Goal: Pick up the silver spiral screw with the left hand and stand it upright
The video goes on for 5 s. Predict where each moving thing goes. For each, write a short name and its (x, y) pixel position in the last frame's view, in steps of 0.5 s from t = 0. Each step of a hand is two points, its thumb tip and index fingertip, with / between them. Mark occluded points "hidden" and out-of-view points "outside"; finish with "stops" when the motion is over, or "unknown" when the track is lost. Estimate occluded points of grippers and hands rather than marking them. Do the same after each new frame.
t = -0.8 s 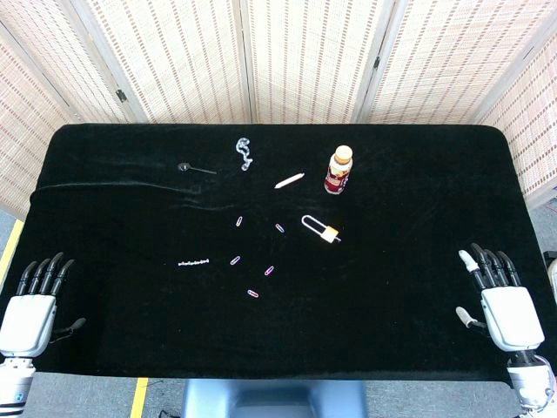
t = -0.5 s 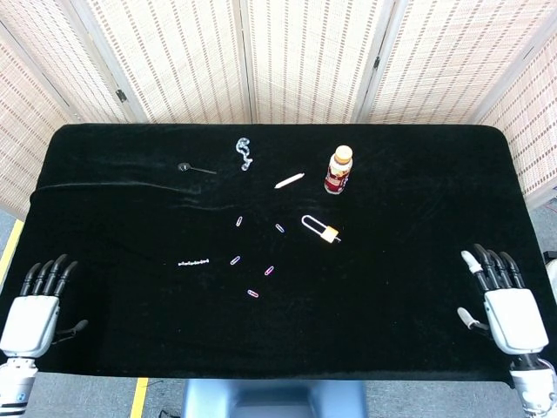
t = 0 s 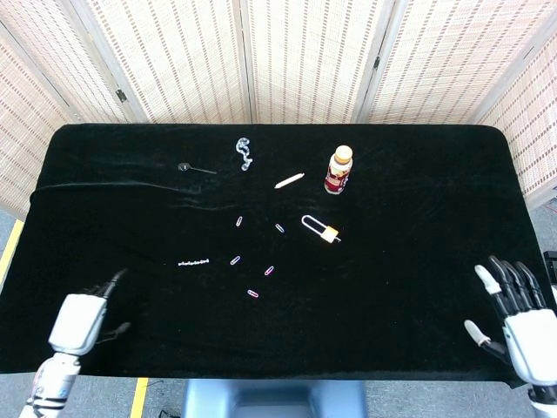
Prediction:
silver spiral screw: (193, 262) (193, 262) (193, 262) (193, 262) (193, 262) (193, 260) (197, 261) (203, 262) (207, 261) (213, 258) (225, 259)
left hand: (129, 325)/(125, 271) (158, 293)/(152, 268) (176, 280)/(171, 262) (185, 270)/(182, 258) (183, 266)/(181, 257) (180, 264)/(179, 256) (183, 262)/(183, 255) (190, 262)/(189, 254) (198, 260)/(196, 252) (207, 257)/(205, 249) (220, 257)/(218, 250)
right hand: (466, 322)/(477, 266) (469, 332)/(479, 277) (471, 328)/(481, 271) (473, 325)/(484, 267) (475, 323)/(486, 265) (476, 322)/(487, 264) (476, 322)/(487, 264) (476, 323)/(487, 265) (476, 324)/(488, 266) (478, 324)/(491, 267) (481, 325)/(495, 267)

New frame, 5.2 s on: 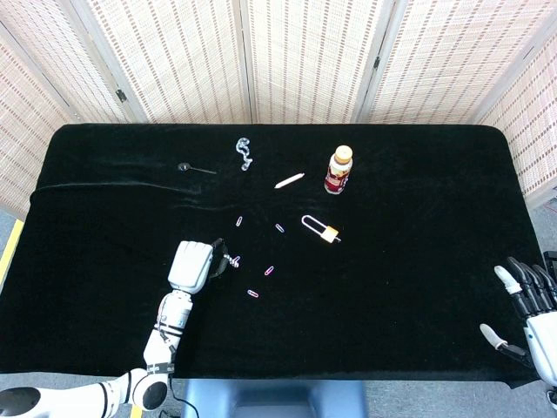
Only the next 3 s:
silver spiral screw: (231, 260) (230, 253) (224, 246) (188, 238) (186, 232) (196, 247) (196, 247)
small paper clip: (235, 260) (235, 259) (229, 252) (194, 245) (186, 224) (193, 234) (193, 234)
left hand: (226, 259)/(225, 251) (226, 251)/(225, 243) (220, 244)/(218, 237) (184, 235)/(181, 227) (183, 243)/(178, 225) (164, 266)/(158, 220) (108, 320)/(110, 262)

